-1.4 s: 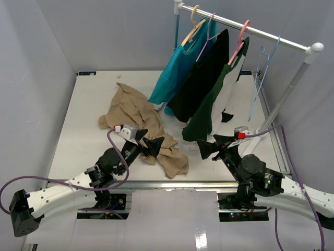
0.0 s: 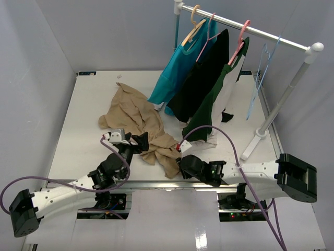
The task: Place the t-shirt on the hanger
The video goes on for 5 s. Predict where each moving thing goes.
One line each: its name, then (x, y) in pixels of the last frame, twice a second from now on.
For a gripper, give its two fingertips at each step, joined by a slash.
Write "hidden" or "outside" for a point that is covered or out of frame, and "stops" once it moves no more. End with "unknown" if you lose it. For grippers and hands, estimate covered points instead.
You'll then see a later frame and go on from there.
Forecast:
tan t-shirt: (143, 128) (145, 129) (146, 130) (148, 132) (149, 133) (145, 134) (143, 138) (141, 142) (140, 142) stops
robot's left gripper: (131, 132)/(147, 132) (139, 141)/(149, 141) (149, 150)/(159, 152) (151, 153)/(162, 155) (151, 136)/(151, 136) (99, 106)/(99, 106) (91, 101)/(91, 101) (111, 149)/(111, 149) (115, 143)/(115, 143) (112, 137)/(124, 129) (127, 144)/(136, 141)
robot's right gripper: (180, 168)/(184, 165) (188, 155)/(188, 155) (190, 157)/(190, 157) (190, 158)/(190, 158) (187, 148)/(188, 148) (180, 126)/(180, 126) (185, 124)/(185, 123) (183, 167)/(183, 167) (184, 172)/(184, 172) (185, 170)/(188, 168) (185, 170)/(188, 168)

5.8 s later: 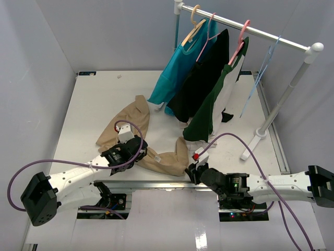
robot's left gripper: (133, 151)/(140, 149) (134, 149)/(142, 146) (136, 147)/(144, 144) (137, 147)/(142, 145) (137, 148)/(142, 147) (139, 148)/(139, 148) (138, 143)/(138, 143) (136, 148)/(136, 148) stops
robot's right gripper: (185, 169)/(188, 167) (185, 169)/(188, 167) (185, 169)/(188, 167) (185, 169)/(188, 167) (185, 169)/(188, 167) (185, 169)/(188, 167) (185, 170)/(189, 167) (174, 167)/(182, 161) (161, 158)/(168, 152) (155, 166)/(160, 161) (158, 160)/(160, 157)

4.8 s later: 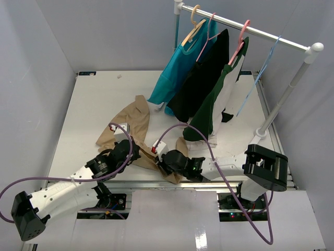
robot's right gripper: (158, 163)/(159, 162) (157, 158)/(158, 158) (166, 134)/(166, 134) (166, 140)/(167, 139) (164, 124)/(174, 118) (209, 89)/(230, 90) (251, 92)/(270, 99) (241, 89)/(259, 95) (240, 91)/(252, 95) (250, 94)/(250, 94) (257, 90)/(257, 91)

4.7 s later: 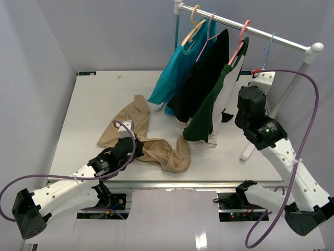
light blue wire hanger: (258, 76) (258, 81) (258, 86) (269, 77) (240, 83) (198, 112) (189, 137) (186, 141) (182, 136) (174, 130) (162, 127)
robot's left gripper: (142, 143)/(142, 143) (142, 143)/(142, 143) (145, 141)/(145, 141) (145, 141)/(145, 141) (145, 141)/(145, 141) (144, 135)/(144, 135) (143, 127)/(143, 127) (142, 126)/(142, 126) (145, 125)/(145, 125) (150, 121)/(150, 121) (152, 112)/(152, 112)
robot's right gripper: (253, 94)/(253, 94) (261, 93)/(261, 93) (257, 106)/(258, 106) (264, 108)/(264, 108) (249, 105)/(249, 105) (209, 145)/(209, 145) (209, 153)/(209, 153) (207, 157)/(208, 157) (201, 155)/(201, 155) (195, 144)/(195, 144) (181, 147)/(181, 147)

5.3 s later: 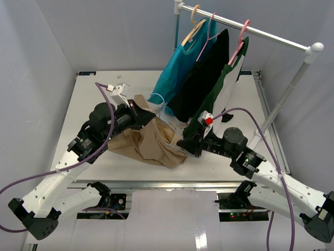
tan t-shirt: (146, 136) (144, 133) (141, 133) (144, 138) (144, 142) (141, 143) (139, 142) (139, 143) (140, 143) (139, 148) (137, 148)
light blue wire hanger: (156, 126) (155, 123) (155, 125) (163, 136) (162, 138) (157, 143) (153, 146) (155, 146) (158, 139) (145, 131) (140, 133)
robot's left gripper: (155, 114)/(155, 114) (155, 124)/(156, 124) (147, 120)/(154, 130) (128, 101)/(135, 120) (159, 120)/(161, 136) (164, 137)/(164, 139) (161, 141)/(161, 145) (162, 142)/(162, 142) (155, 138)/(155, 138) (140, 135)/(140, 135) (137, 138)/(137, 138)
robot's right gripper: (177, 142)/(177, 142) (175, 137)/(175, 137) (181, 142)/(181, 141) (188, 150)/(188, 150) (186, 152)/(187, 152) (183, 153)/(183, 153) (183, 153)/(183, 153) (184, 152)/(185, 152) (197, 140)/(207, 129) (183, 140)/(190, 133) (162, 153)/(172, 145)

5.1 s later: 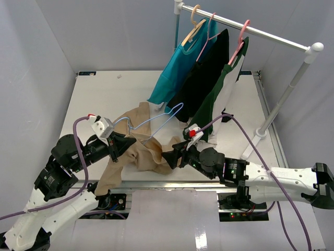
tan t-shirt: (137, 149) (136, 149) (135, 149) (136, 151) (146, 166) (152, 165) (156, 162) (153, 161) (153, 163) (156, 165) (157, 165)
light blue wire hanger: (140, 133) (138, 134) (138, 133) (140, 142) (142, 153) (153, 151) (155, 148) (158, 145) (161, 152) (162, 157) (162, 159)
robot's left gripper: (136, 138)/(136, 138) (134, 139)/(134, 139) (135, 138)/(135, 138) (134, 147)/(134, 147) (136, 157)/(136, 157) (142, 152)/(142, 152) (140, 150)/(140, 150) (146, 145)/(146, 145) (151, 152)/(151, 152) (156, 157)/(156, 157) (157, 158)/(157, 158)
robot's right gripper: (162, 152)/(172, 145) (159, 150)/(167, 145) (157, 154)/(166, 150) (168, 150)/(169, 150) (198, 137)/(198, 137) (204, 135)/(204, 135) (212, 132)/(212, 132) (185, 135)/(185, 135) (172, 153)/(181, 142) (158, 157)/(164, 140) (148, 153)/(152, 143)

